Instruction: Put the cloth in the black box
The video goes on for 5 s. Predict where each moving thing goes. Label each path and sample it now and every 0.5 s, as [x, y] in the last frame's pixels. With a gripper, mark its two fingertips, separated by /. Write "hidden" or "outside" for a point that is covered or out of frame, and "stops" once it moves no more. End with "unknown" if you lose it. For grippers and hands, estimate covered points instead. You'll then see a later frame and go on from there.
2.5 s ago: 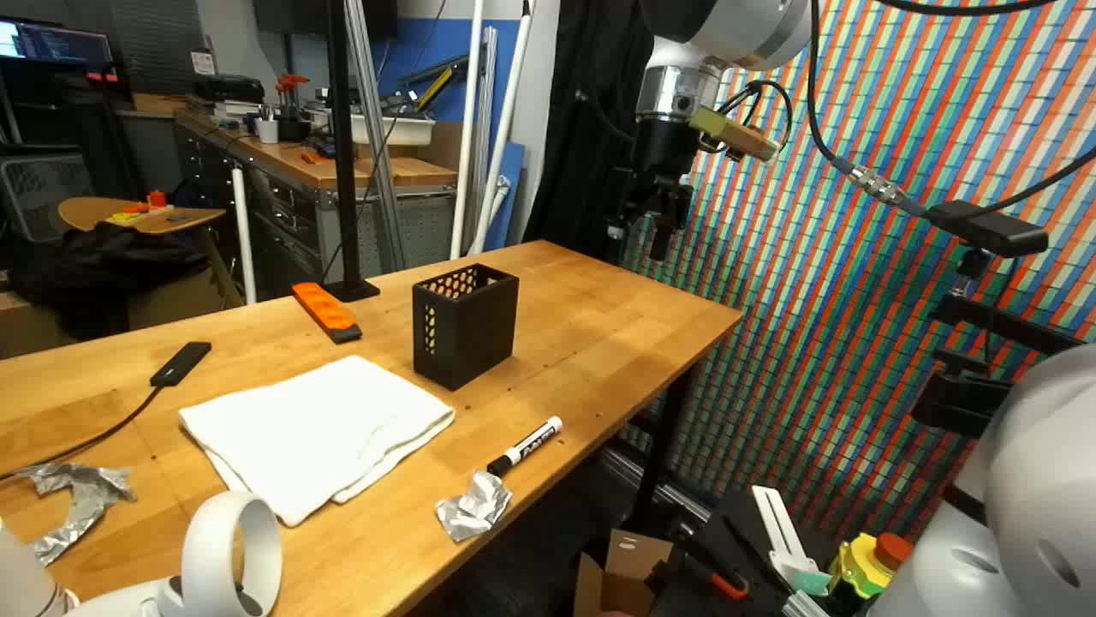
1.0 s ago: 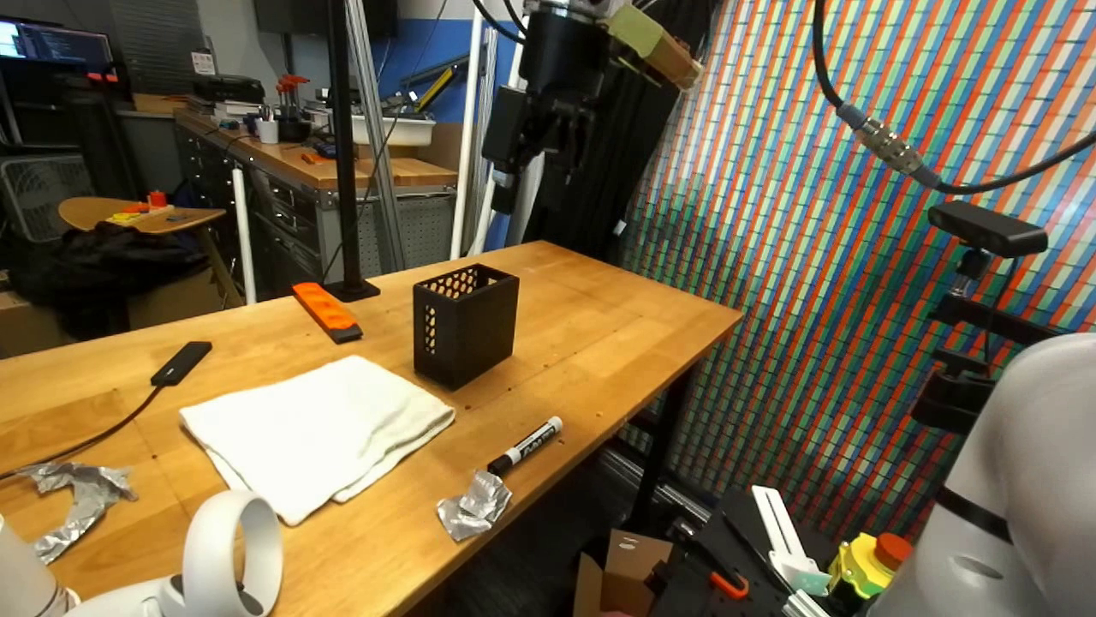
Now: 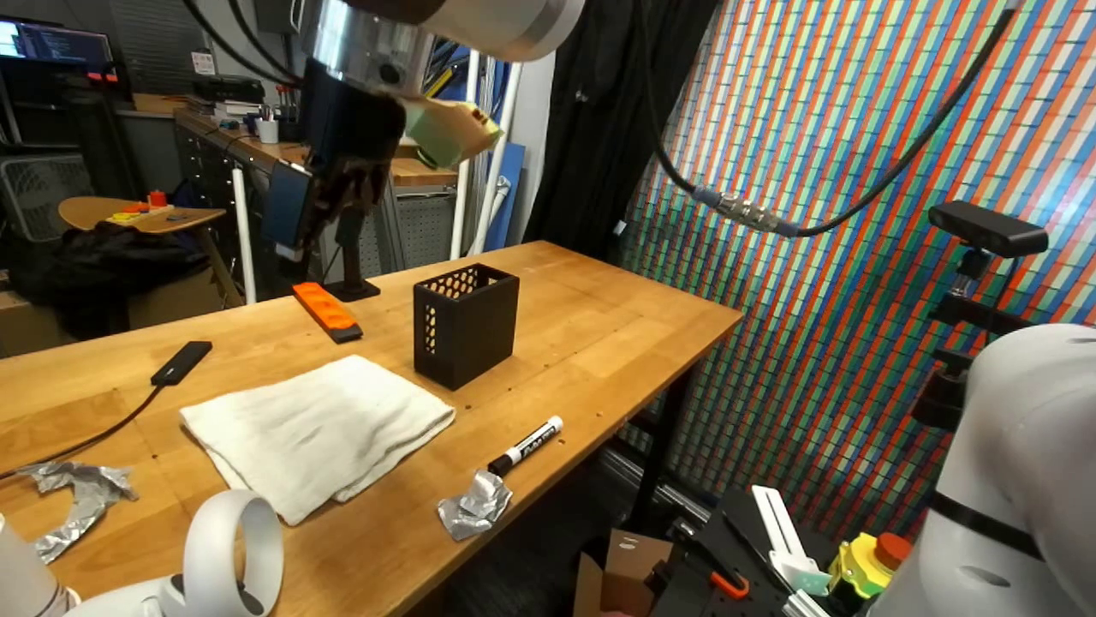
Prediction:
white cloth: [317, 432] [317, 432] [317, 432] [319, 433] [340, 435] [374, 431] [392, 398] [401, 280] [418, 240] [446, 257] [462, 269]
gripper: [345, 243]/[295, 276] [332, 332]/[300, 377] [329, 379]/[312, 430] [354, 391]/[349, 440] [366, 415]/[363, 442] [412, 417]/[409, 426] [421, 375]/[416, 382] [423, 249]/[415, 251] [435, 210]/[426, 211] [467, 246]/[459, 250] [483, 269]/[476, 273]

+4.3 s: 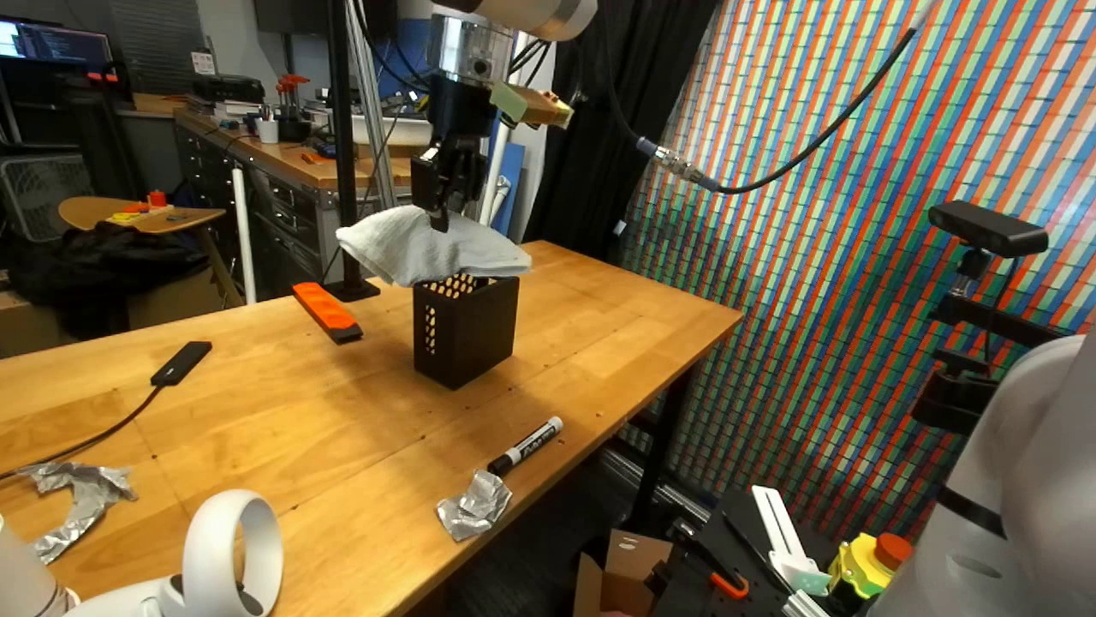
white cloth: [431, 247] [462, 268] [459, 269] [459, 270] [464, 282] stops
gripper: [449, 231]/[441, 235] [480, 256]/[473, 261] [480, 285]/[473, 290] [480, 303]/[472, 308] [484, 335]/[476, 339] [484, 319]/[471, 326] [489, 241]/[455, 252] [476, 215]/[437, 225] [456, 223]/[421, 234] [452, 237]/[440, 241] [461, 246]/[456, 248]

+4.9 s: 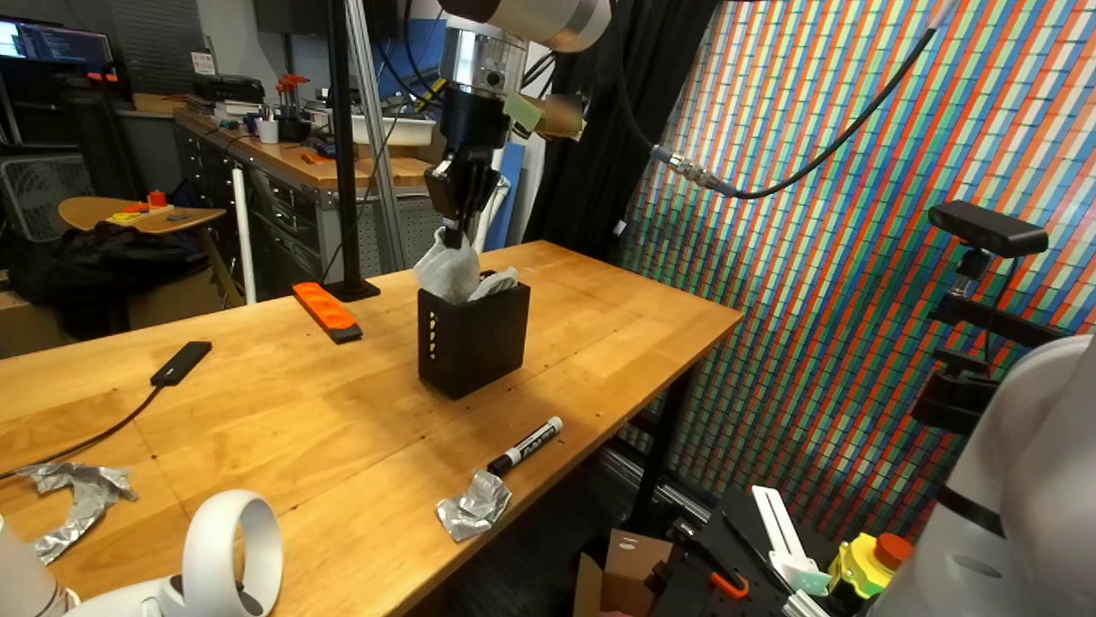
white cloth: [464, 288] [466, 302] [469, 317] [471, 327] [474, 336] stops
gripper: [458, 245]/[454, 246] [472, 266]/[468, 268] [479, 293]/[474, 295] [487, 327]/[483, 330] [489, 342]/[485, 345] [492, 334]/[483, 341] [508, 263]/[474, 276] [516, 201]/[474, 205] [500, 205]/[483, 207] [471, 224]/[466, 224] [452, 282]/[448, 283]

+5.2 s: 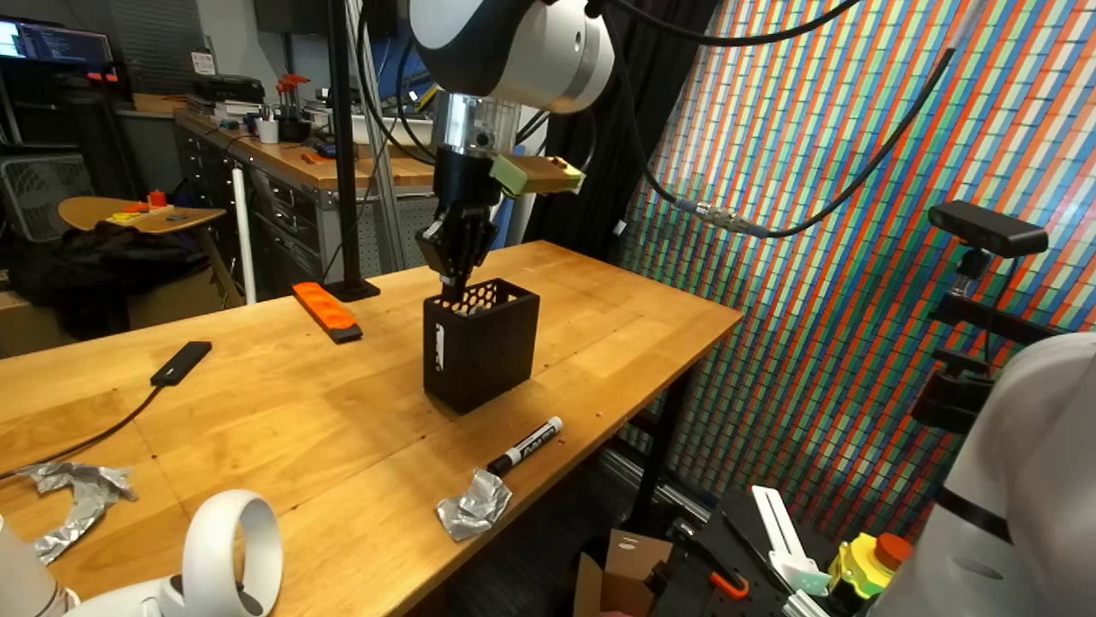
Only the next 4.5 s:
gripper: [456, 300]/[451, 302] [464, 321]/[461, 323] [461, 319]/[457, 321] [473, 319]/[469, 321] [483, 315]/[480, 317] [492, 324]/[489, 326] [500, 342]/[496, 345] [491, 363]/[487, 366] [485, 357]/[481, 359] [474, 248]/[469, 249]

